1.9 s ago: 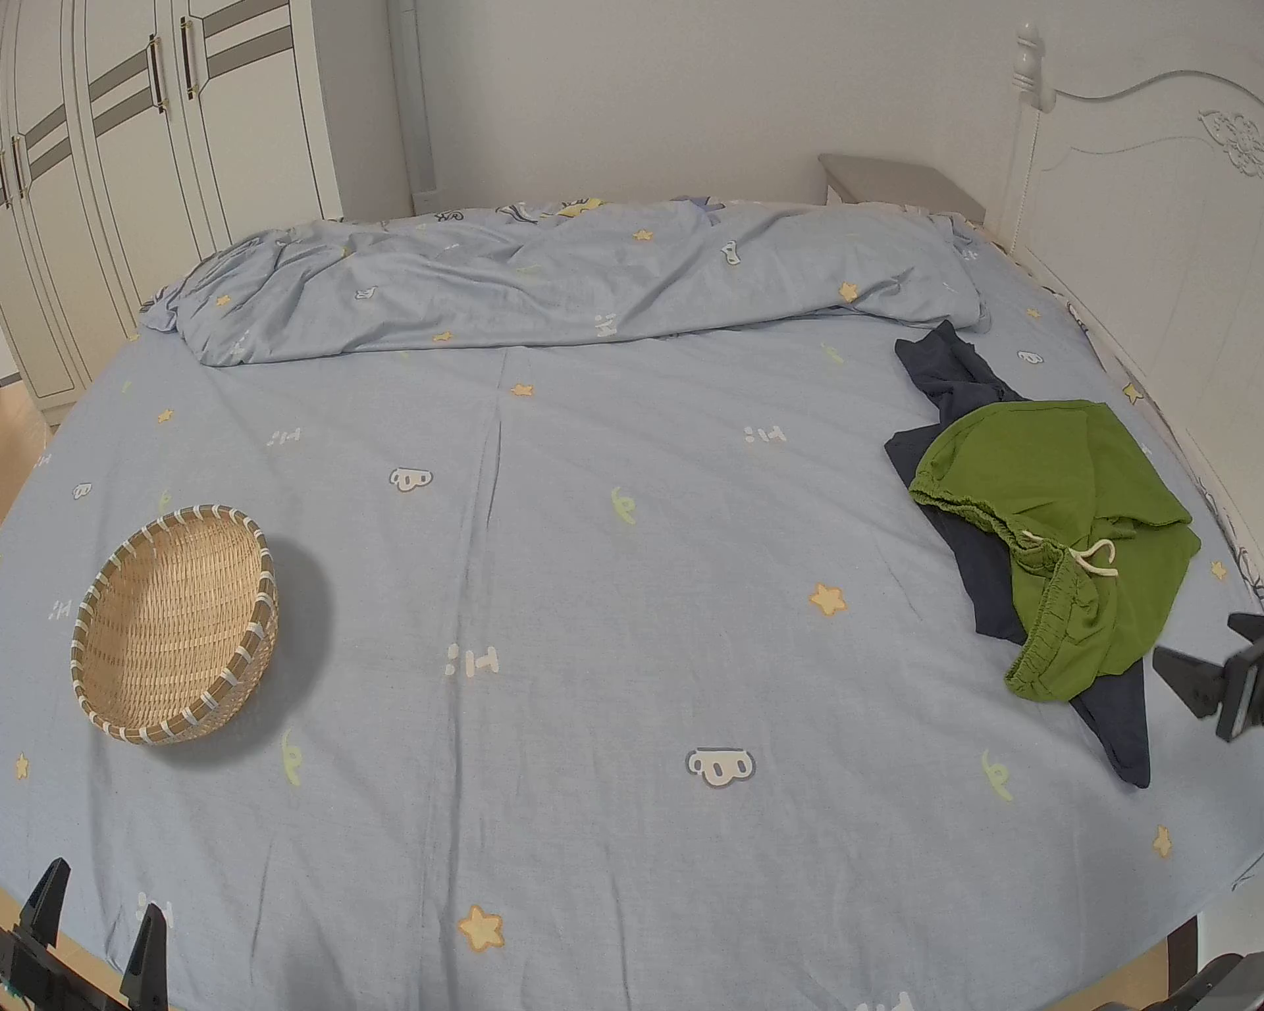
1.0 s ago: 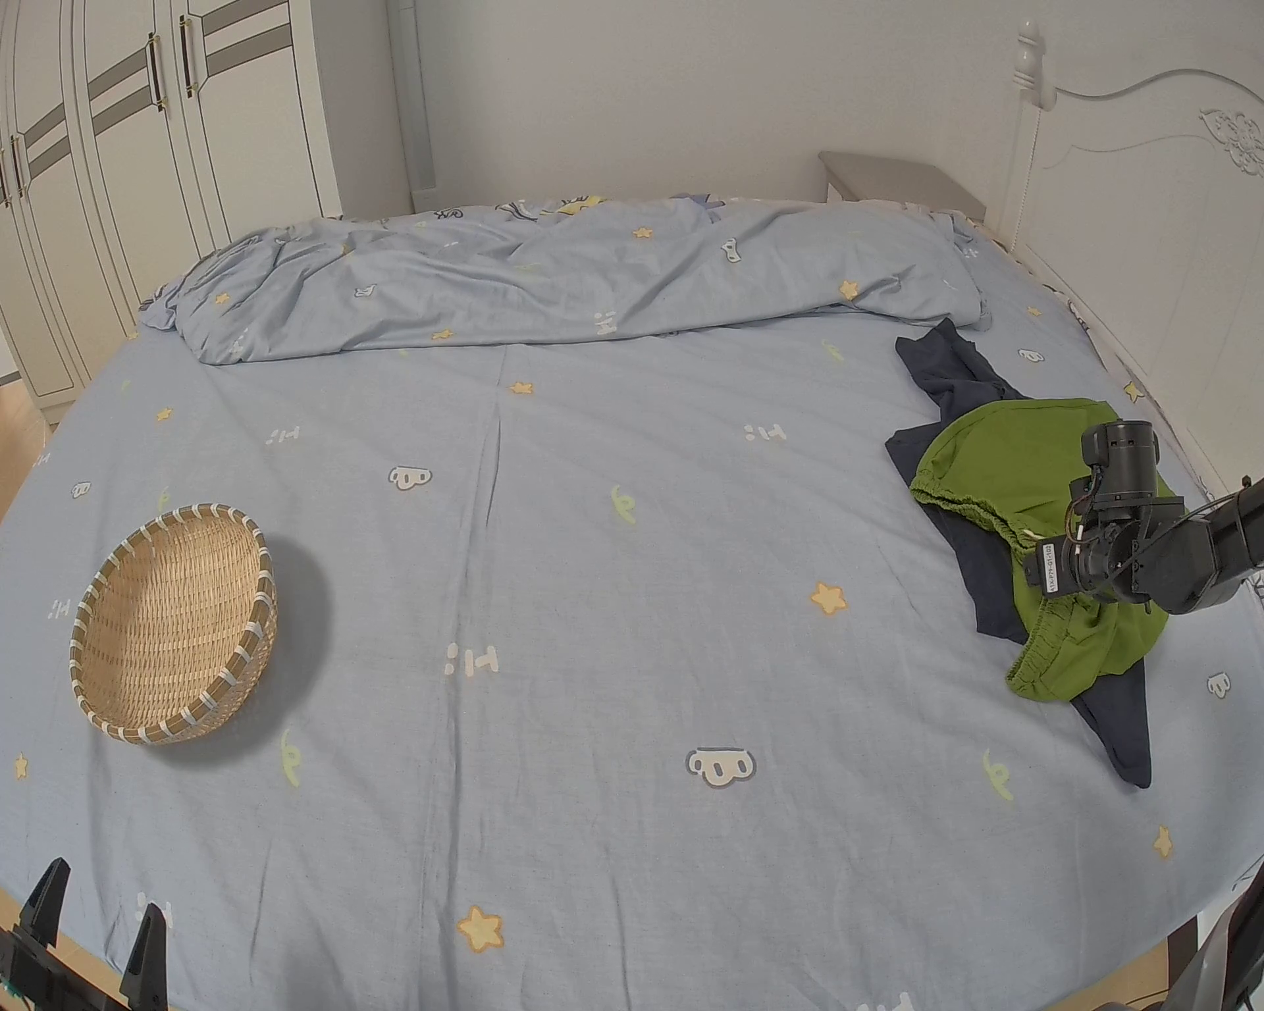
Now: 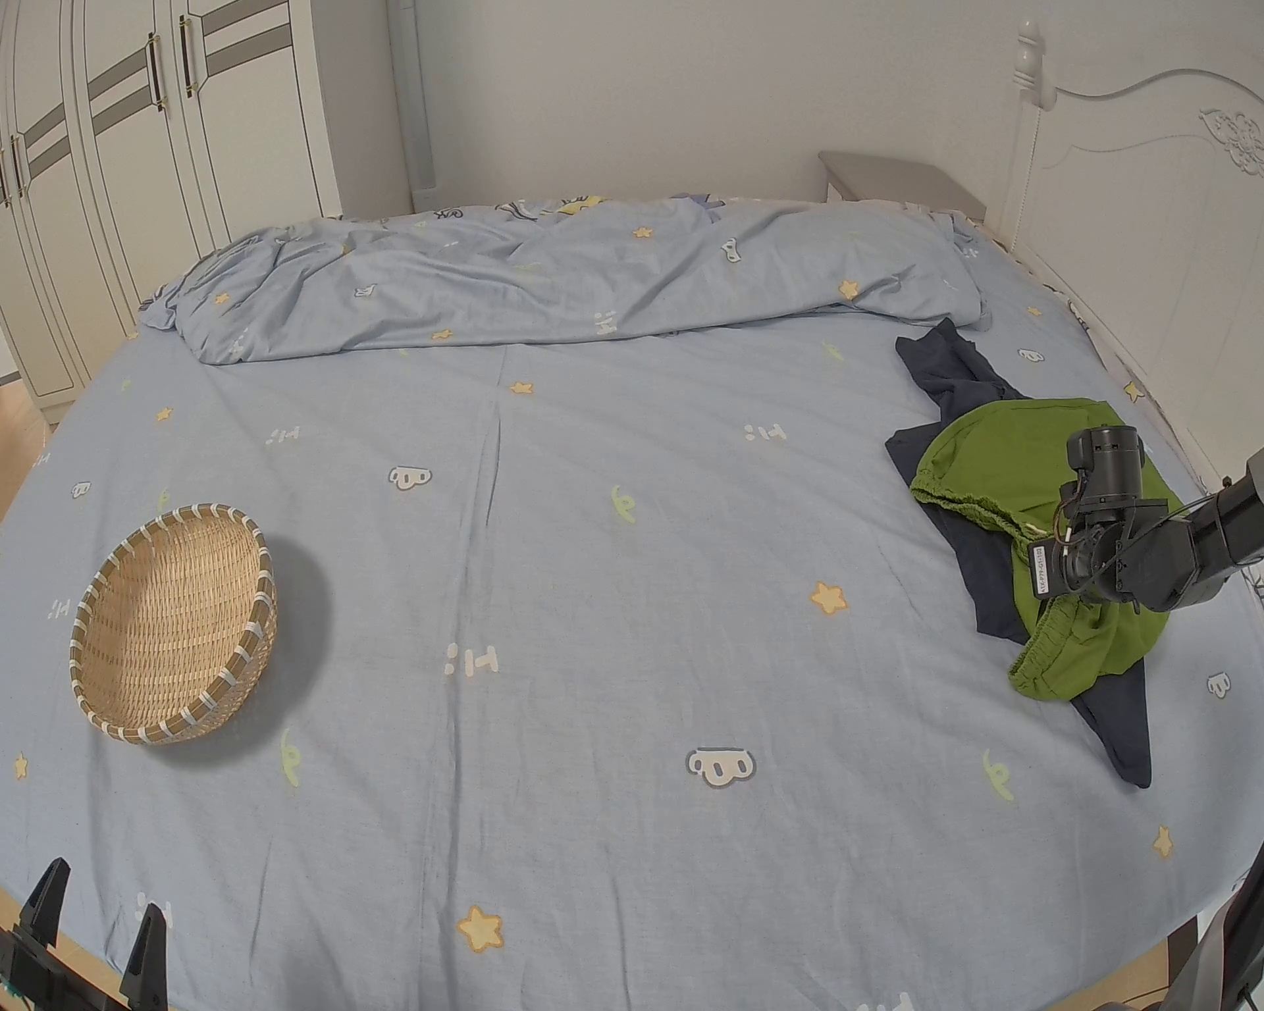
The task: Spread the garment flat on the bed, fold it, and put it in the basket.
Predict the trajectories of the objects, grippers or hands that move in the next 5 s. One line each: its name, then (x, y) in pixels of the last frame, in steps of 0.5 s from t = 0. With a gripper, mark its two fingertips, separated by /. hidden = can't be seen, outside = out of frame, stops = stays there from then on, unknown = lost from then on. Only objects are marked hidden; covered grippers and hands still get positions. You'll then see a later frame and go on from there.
green drawstring shorts: (1063, 529) (1063, 526) (1025, 530) (946, 551) (764, 622) (731, 673) (716, 689) (707, 699) stops
robot's left gripper: (67, 858)/(158, 906) (67, 858)/(158, 906) (67, 858)/(158, 905) (67, 858)/(158, 906) (67, 858)/(158, 906) (67, 858)/(158, 906) (68, 858)/(159, 907) (13, 810)/(89, 859) (34, 640)/(89, 658) (336, 782)/(392, 802) (397, 900)/(454, 908)
robot's right gripper: (1059, 556)/(1067, 553) (1054, 542)/(1063, 539) (959, 508)/(970, 507) (822, 475)/(836, 474) (558, 480)/(575, 483) (471, 529)/(489, 532) (416, 623)/(555, 618) (548, 563)/(677, 572) (735, 527)/(843, 549) (945, 564)/(1014, 596) (989, 567)/(1051, 599)

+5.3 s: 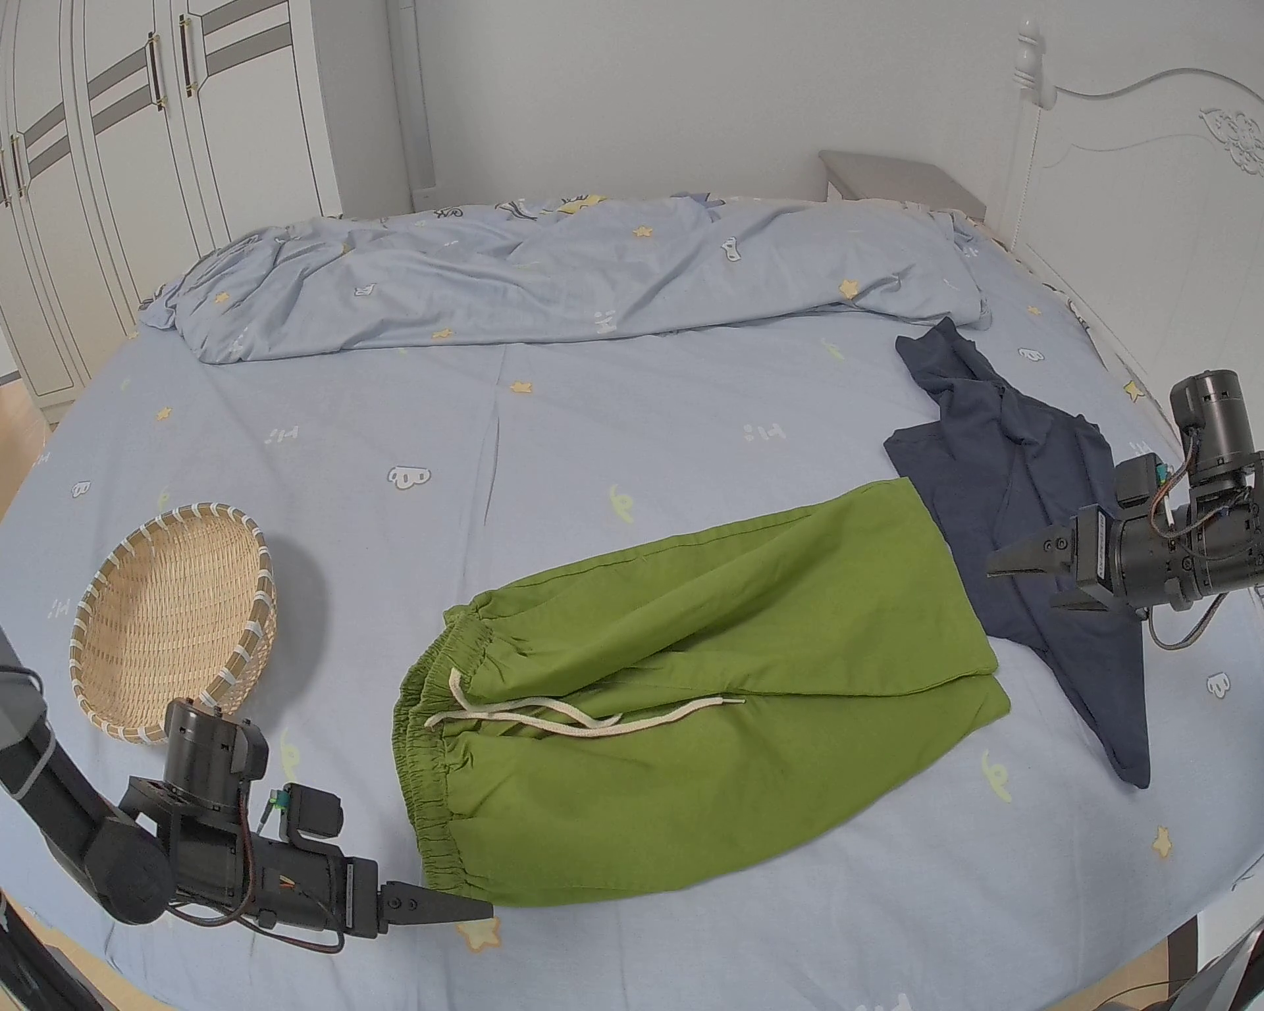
green drawstring shorts: (707, 699) (707, 699) (707, 699) (704, 702) (679, 706) (673, 707) stops
robot's left gripper: (428, 903)/(487, 909) (441, 889)/(500, 889) (443, 872)/(496, 871) (449, 893)/(455, 893) (374, 865)/(379, 865) (366, 866)/(371, 866) (369, 865)/(374, 864) (373, 867)/(378, 867) (374, 867)/(379, 867) (369, 863)/(374, 862) (349, 849)/(354, 848)
robot's right gripper: (989, 567)/(1051, 600) (989, 567)/(1051, 600) (989, 570)/(1051, 602) (990, 572)/(1052, 604) (977, 647)/(1034, 673) (969, 691)/(1014, 724) (946, 723)/(983, 754) (940, 711)/(965, 747) (939, 714)/(957, 750) (966, 737)/(967, 740) (960, 771)/(963, 773)

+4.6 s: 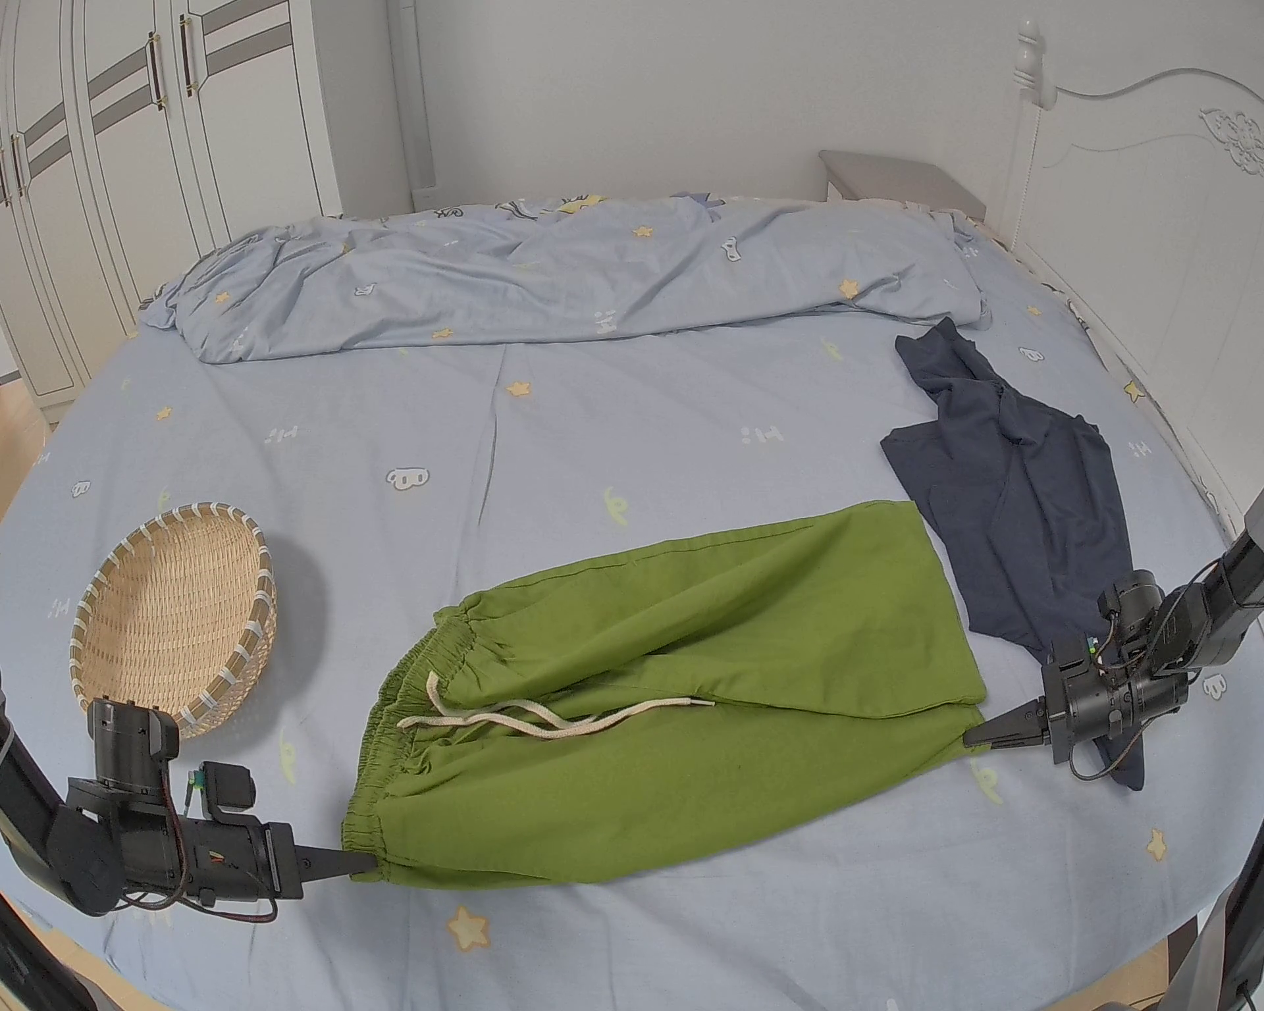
green drawstring shorts: (671, 705) (666, 713) (654, 748) (650, 760) stops
robot's left gripper: (366, 859)/(371, 858) (342, 844)/(347, 843) (305, 872)/(310, 872) (305, 897)/(310, 896) (297, 905)/(328, 903) (260, 855)/(310, 851) (268, 649)/(307, 600) (308, 564)/(356, 478) (372, 643)/(430, 570) (388, 671)/(453, 607) (434, 655)/(441, 649)
robot's right gripper: (968, 739)/(969, 742) (954, 788)/(958, 789) (952, 859)/(958, 857) (950, 883)/(955, 881) (937, 897)/(962, 890) (932, 862)/(990, 840) (970, 685)/(1025, 677) (979, 609)/(1033, 609) (973, 610)/(1028, 609) stops

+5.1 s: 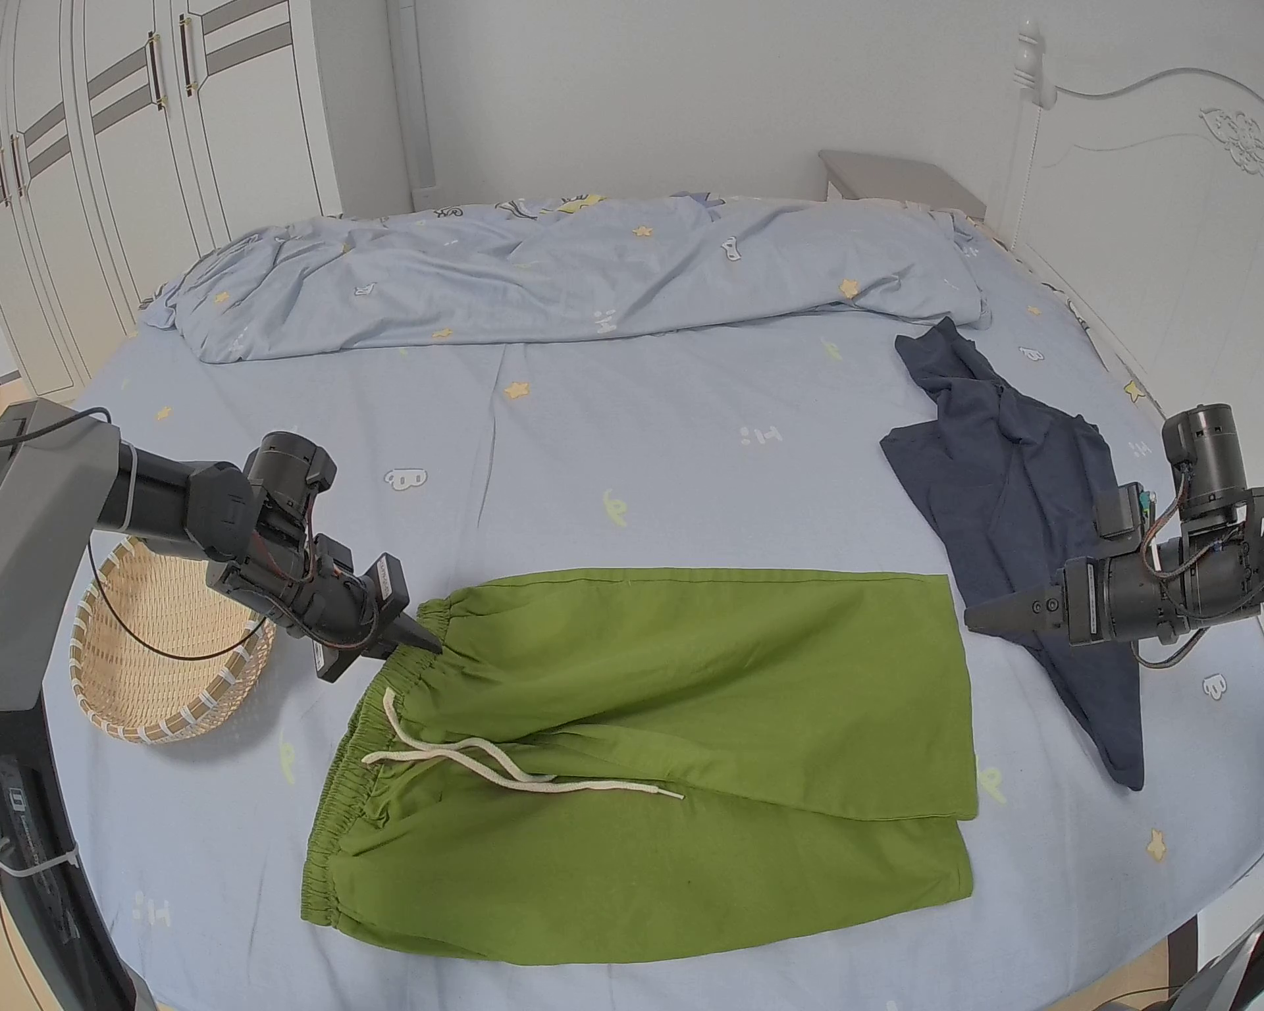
green drawstring shorts: (652, 764) (644, 764) (636, 764) (642, 772) (664, 804) (667, 805) (670, 806) (670, 806) (670, 806) (670, 806) (634, 780)
robot's left gripper: (432, 653)/(440, 646) (383, 596)/(390, 590) (350, 652)/(357, 648) (365, 681)/(373, 677) (346, 796)/(354, 794) (326, 884)/(398, 876) (279, 799)/(341, 764) (304, 778)/(362, 728) (329, 793)/(389, 744) (352, 768)/(359, 763) (341, 640)/(348, 637)
robot's right gripper: (969, 618)/(1023, 617) (968, 618)/(1023, 616) (954, 632)/(1010, 632) (940, 645)/(997, 646) (939, 647)/(996, 648) (939, 649)/(996, 650) (939, 649)/(996, 649) (939, 649)/(996, 650) (939, 649)/(996, 650) (940, 646)/(997, 647) (952, 630)/(1008, 634)

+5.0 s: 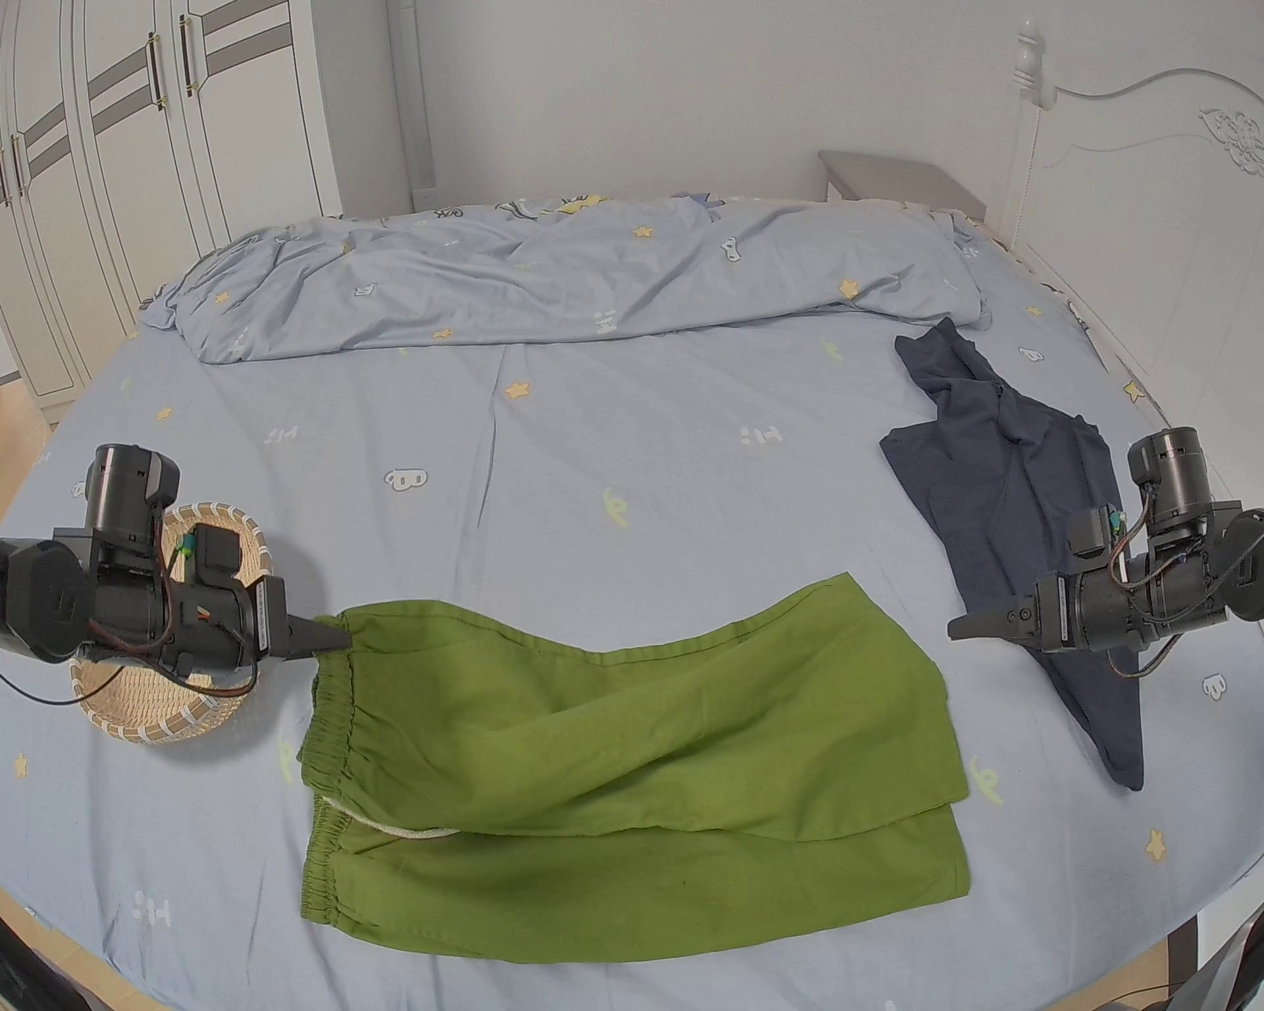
green drawstring shorts: (634, 780) (636, 781) (638, 782) (638, 782) (638, 782) (638, 780) (638, 780) (638, 780) (638, 780) (638, 778) (631, 751)
robot's left gripper: (341, 640)/(348, 637) (349, 637)/(356, 635) (354, 650)/(361, 648) (352, 651)/(359, 650) (351, 650)/(358, 648) (349, 647)/(356, 645) (349, 646)/(356, 644) (349, 646)/(356, 644) (350, 647)/(357, 645) (349, 646)/(356, 644) (334, 589)/(341, 587)
robot's right gripper: (952, 630)/(1008, 634) (937, 561)/(993, 569) (814, 574)/(874, 577) (785, 662)/(847, 660) (797, 634)/(858, 632) (819, 567)/(878, 568) (807, 586)/(865, 587) (803, 597)/(861, 595) (806, 598)/(861, 596) (834, 597)/(838, 597) (863, 535)/(867, 536)

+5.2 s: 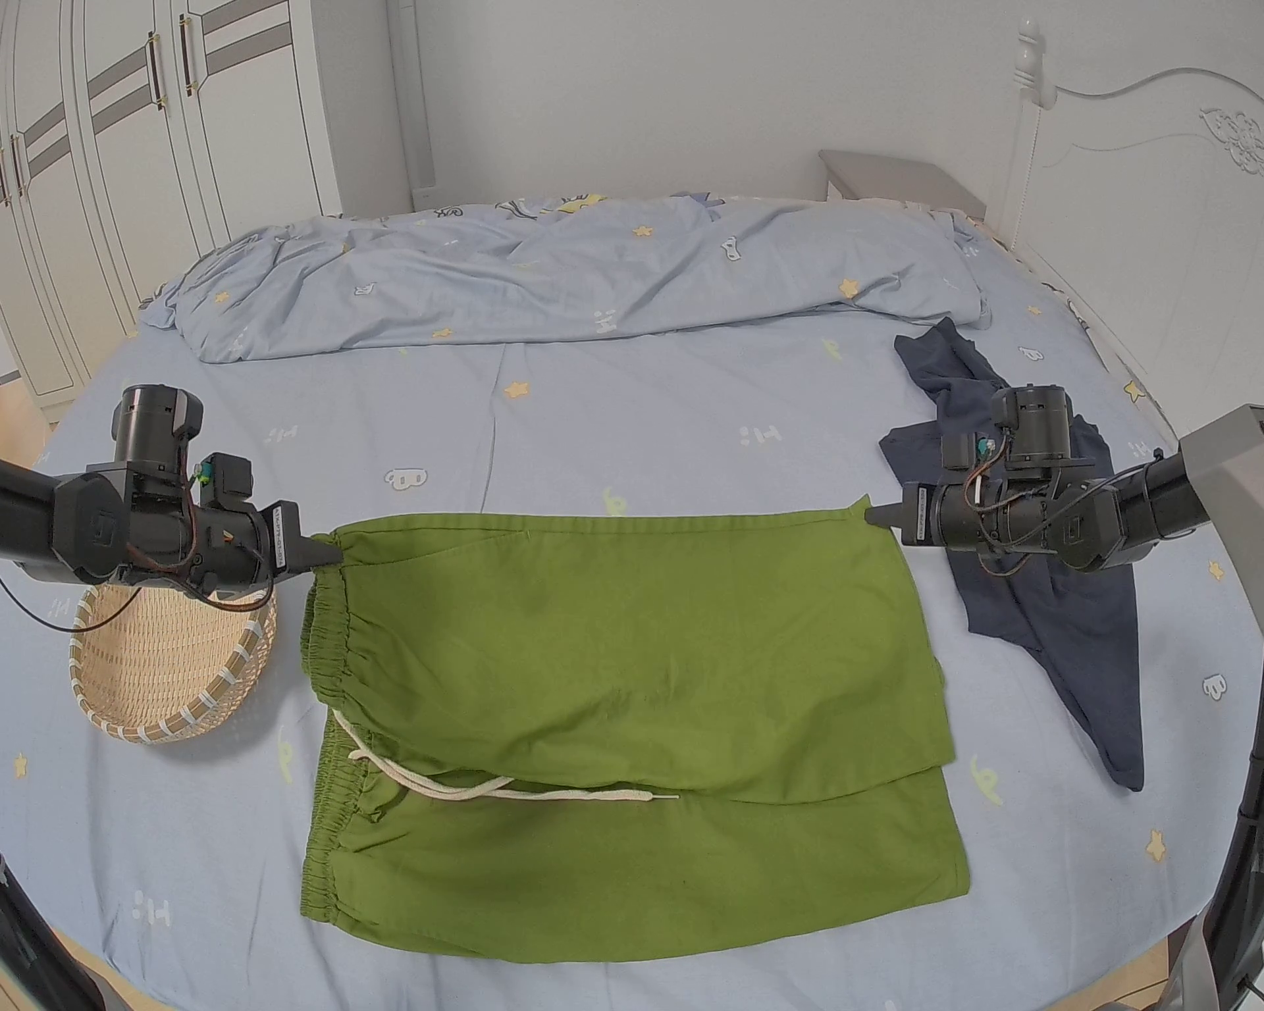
green drawstring shorts: (626, 733) (630, 695) (623, 696) (619, 690) (620, 677) (622, 679) (626, 694) (630, 709) stops
robot's left gripper: (331, 557)/(339, 554) (332, 517)/(339, 515) (328, 503)/(335, 500) (319, 499)/(326, 496) (320, 504)/(327, 501) (322, 507)/(329, 505) (327, 510)/(333, 508) (312, 527)/(376, 505) (312, 513)/(381, 482) (301, 639)/(366, 595) (306, 828)/(358, 807)
robot's right gripper: (868, 514)/(872, 514) (871, 435)/(876, 435) (851, 430)/(855, 429) (829, 453)/(833, 452) (818, 372)/(823, 371) (827, 385)/(832, 385) (823, 406)/(828, 405) (788, 418)/(851, 409) (810, 410)/(887, 405) (866, 540)/(945, 540) (904, 660)/(979, 662)

